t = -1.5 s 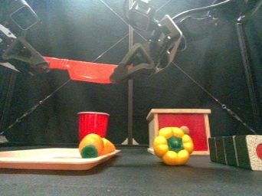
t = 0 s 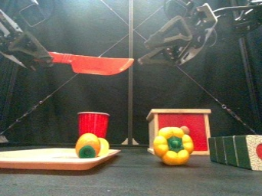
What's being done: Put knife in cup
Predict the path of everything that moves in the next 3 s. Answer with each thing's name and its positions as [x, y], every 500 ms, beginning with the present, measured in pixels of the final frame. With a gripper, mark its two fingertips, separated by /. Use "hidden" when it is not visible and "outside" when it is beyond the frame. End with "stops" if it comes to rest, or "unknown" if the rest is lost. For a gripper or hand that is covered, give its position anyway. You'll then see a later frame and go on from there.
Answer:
red plastic knife: [90, 64] [88, 77] [85, 89] [81, 99] [80, 104] [83, 112] [85, 117]
left gripper: [53, 59]/[51, 64] [58, 66]/[56, 70] [63, 73]/[60, 75] [63, 81]/[61, 82] [64, 84]/[61, 85] [67, 82]/[63, 87] [68, 80]/[63, 87]
right gripper: [145, 45]/[138, 61] [155, 41]/[147, 59] [166, 38]/[156, 56] [170, 37]/[160, 55] stops

